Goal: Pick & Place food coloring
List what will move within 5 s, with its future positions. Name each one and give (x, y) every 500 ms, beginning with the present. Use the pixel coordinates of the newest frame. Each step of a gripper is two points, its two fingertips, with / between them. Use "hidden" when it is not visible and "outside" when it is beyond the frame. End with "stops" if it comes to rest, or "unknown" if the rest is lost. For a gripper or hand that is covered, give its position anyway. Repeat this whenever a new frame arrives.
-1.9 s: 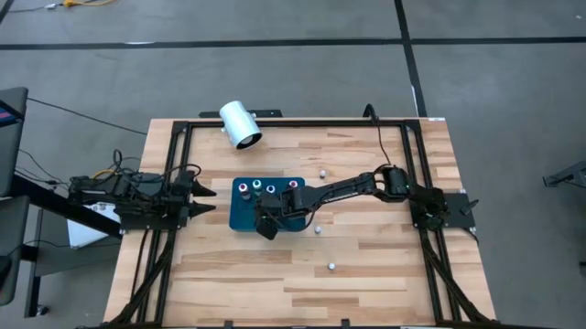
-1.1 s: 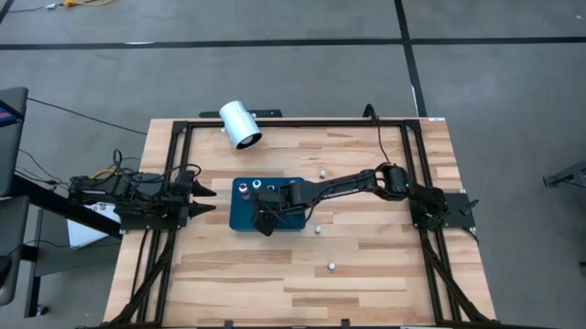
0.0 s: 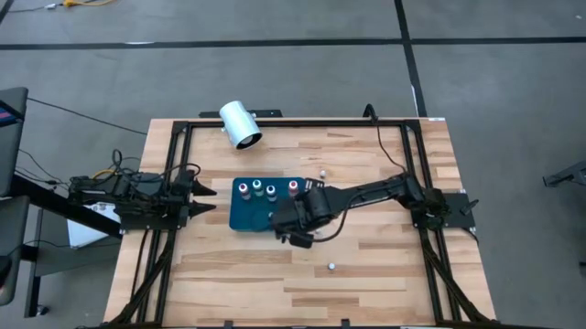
robot's left gripper: (217, 194)/(216, 206) (217, 195)/(216, 205) (223, 199)/(220, 209) (231, 207)/(228, 218) stops
robot's right gripper: (302, 214)/(304, 206) (318, 224)/(321, 217) (324, 264)/(329, 257) (334, 283)/(339, 276) (330, 277)/(335, 271) (328, 270)/(333, 264) (327, 267)/(333, 261) (325, 263)/(330, 258) (325, 260)/(331, 255) (328, 254)/(333, 249) (322, 253)/(329, 244)

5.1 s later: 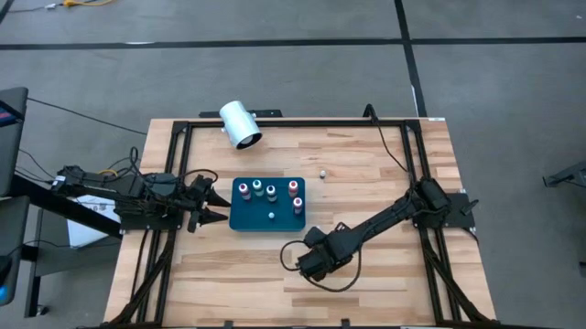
robot's right gripper: (321, 255)/(329, 245) (318, 253)/(326, 242) (319, 253)/(327, 242) (321, 250)/(330, 240) (325, 251)/(330, 244) (325, 250)/(328, 247) (325, 252)/(332, 243) (323, 250)/(329, 243) (323, 245)/(325, 243) (316, 271)/(317, 270) (260, 257)/(261, 256)

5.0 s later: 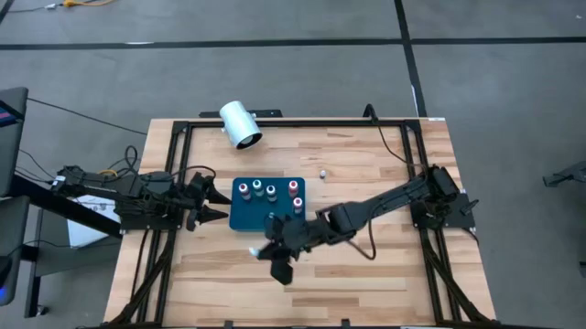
white bottle cap: (255, 252) (236, 207) (234, 197) (235, 196) (235, 195) (236, 191) (236, 187) (236, 186) stops
robot's left gripper: (232, 203)/(228, 215) (228, 191)/(219, 203) (233, 178)/(229, 190) (235, 172)/(237, 186) (222, 164)/(224, 179) (233, 178)/(234, 193) (236, 176)/(237, 191) (237, 179)/(238, 189) (238, 183)/(238, 186) stops
robot's right gripper: (260, 257)/(261, 256) (240, 213)/(241, 210) (238, 201)/(238, 199) (238, 198)/(238, 196) (239, 199)/(239, 197) (239, 193)/(239, 191) (239, 192)/(239, 190) (239, 192)/(239, 190) (239, 193)/(239, 190) (239, 193)/(240, 190) (248, 202)/(248, 193)

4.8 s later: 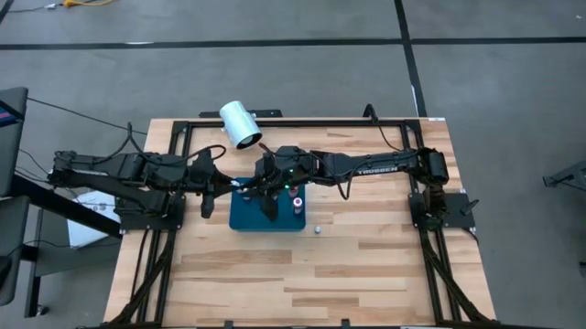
white bottle cap: (235, 183) (234, 182) (241, 191) (249, 202) (249, 210) hidden hidden hidden hidden hidden hidden
robot's left gripper: (238, 181)/(238, 185) (237, 180)/(238, 184) (243, 190)/(244, 193) (252, 200)/(253, 204) (249, 211)/(251, 214) (250, 214)/(252, 217) (249, 211)/(251, 214) (245, 210)/(247, 214) (245, 210)/(247, 214) (246, 209)/(250, 217) (248, 203)/(252, 212)
robot's right gripper: (241, 196)/(242, 190) (256, 207)/(257, 196) (267, 217)/(269, 206) (284, 217)/(285, 206) (286, 217)/(288, 206) (285, 217)/(286, 206) (286, 223)/(287, 212) stops

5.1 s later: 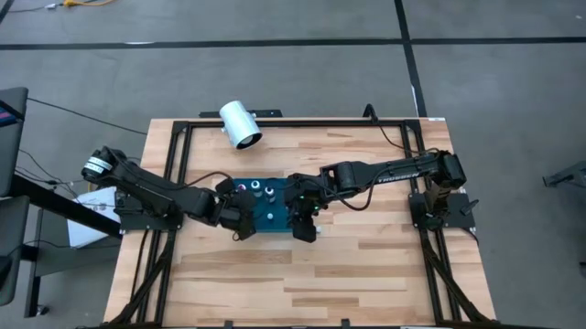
robot's left gripper: (248, 201)/(252, 210) (230, 185)/(236, 193) (217, 178)/(223, 185) (213, 179)/(218, 185) (210, 178)/(215, 184) (208, 173)/(214, 178) stops
robot's right gripper: (289, 226)/(289, 215) (309, 216)/(310, 206) (324, 201)/(326, 193) (327, 187)/(330, 181) (326, 174)/(329, 169) (324, 175)/(327, 169) (324, 176)/(327, 170) (327, 174)/(330, 169) (320, 175)/(323, 170) stops

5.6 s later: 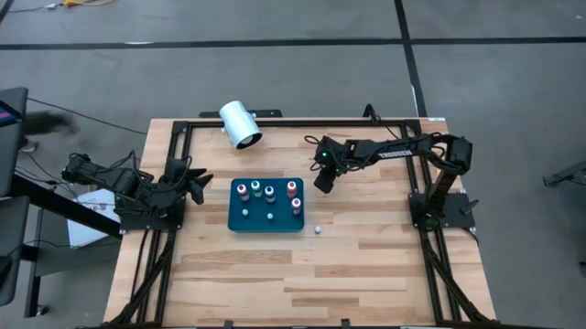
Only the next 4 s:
white bottle cap: hidden hidden hidden (299, 184) (289, 190) (279, 201) hidden hidden hidden
robot's left gripper: (207, 170)/(213, 175) (207, 170)/(213, 175) (207, 170)/(213, 176) (208, 173)/(214, 179) (209, 174)/(214, 180) (213, 177)/(218, 184) (214, 181)/(218, 188) (215, 183)/(218, 191) (215, 185)/(218, 193)
robot's right gripper: (321, 176)/(323, 172) (322, 175)/(323, 173) (315, 171)/(316, 169) (305, 178)/(305, 176) (291, 189)/(291, 186) (281, 201)/(281, 198) (275, 207)/(276, 205) (279, 207)/(281, 205) (279, 217)/(281, 215)

